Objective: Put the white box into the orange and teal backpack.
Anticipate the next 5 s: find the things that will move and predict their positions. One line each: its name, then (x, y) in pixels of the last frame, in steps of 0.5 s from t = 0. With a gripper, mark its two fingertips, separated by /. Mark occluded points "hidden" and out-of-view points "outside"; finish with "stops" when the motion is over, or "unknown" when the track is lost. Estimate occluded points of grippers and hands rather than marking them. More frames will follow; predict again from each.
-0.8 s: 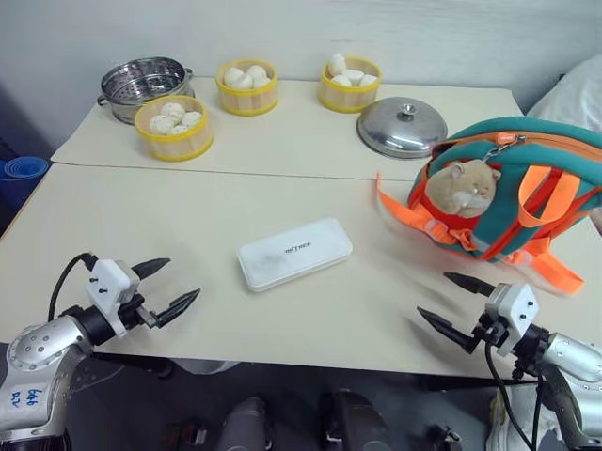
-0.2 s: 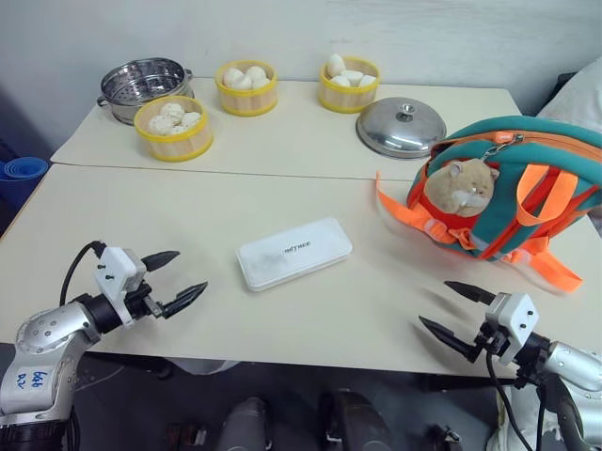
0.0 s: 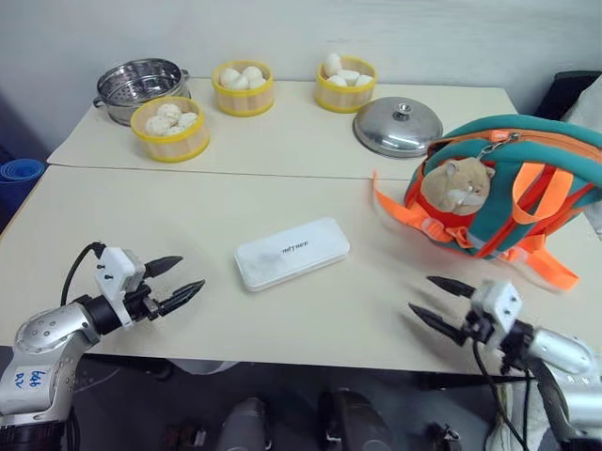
white box: (295, 254) (295, 254) (295, 256) (307, 268) (318, 280) (314, 275) (303, 261) (299, 268) (272, 256) (238, 224) (280, 201)
orange and teal backpack: (514, 190) (514, 190) (514, 190) (514, 190) (514, 190) (514, 190) (514, 190) (514, 190) (499, 190) (471, 211) (458, 243)
plush hamster keychain: (461, 188) (461, 188) (461, 188) (461, 188) (461, 188) (461, 188) (461, 188) (461, 188) (429, 180) (398, 204) (405, 255)
left gripper: (183, 257)/(205, 280) (224, 261)/(225, 264) (237, 259)/(238, 262) (251, 262)/(247, 270) (264, 265)/(255, 278) (277, 261)/(268, 273) (279, 255)/(271, 264) (278, 267)/(272, 274) (251, 257)/(245, 264) (218, 228)/(214, 236) (255, 208)/(249, 216)
right gripper: (426, 276)/(408, 303) (350, 224)/(349, 226) (348, 243)/(347, 246) (365, 259)/(364, 262) (382, 275)/(381, 278) (407, 280)/(400, 287) (448, 285)/(429, 300) (493, 245)/(459, 262) (463, 214)/(426, 227) (426, 240)/(398, 255) (450, 283)/(429, 306)

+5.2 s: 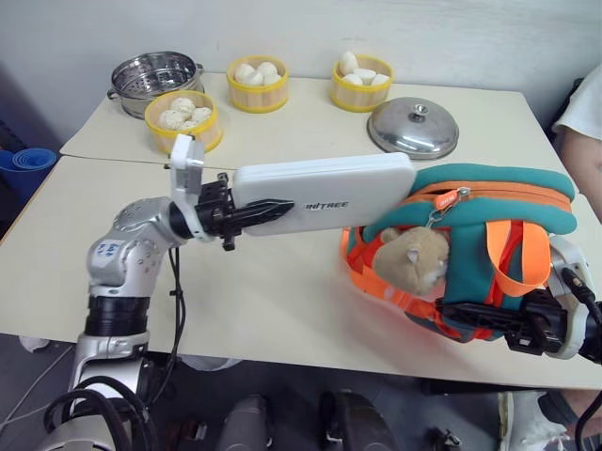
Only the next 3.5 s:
white box: (323, 195) (369, 209) hidden hidden hidden hidden hidden hidden
orange and teal backpack: (462, 245) (462, 245) (461, 240) (457, 234) (453, 229) (449, 228) (444, 227) (439, 226)
plush hamster keychain: (411, 259) (392, 262) (380, 252) (379, 241) (379, 230) (360, 232) (337, 237) (315, 241)
left gripper: (294, 203)/(287, 210) (347, 219)/(349, 208) (391, 233)/(394, 212) (392, 241)/(392, 209) (393, 249)/(390, 206) (360, 248)/(354, 214) (323, 256)/(314, 222) (287, 264)/(274, 231)
right gripper: (454, 283)/(435, 306) (442, 281)/(420, 302) (434, 274)/(410, 294) (429, 265)/(404, 283) (423, 255)/(398, 272) (430, 253)/(401, 273) (440, 251)/(406, 274) (450, 249)/(411, 275)

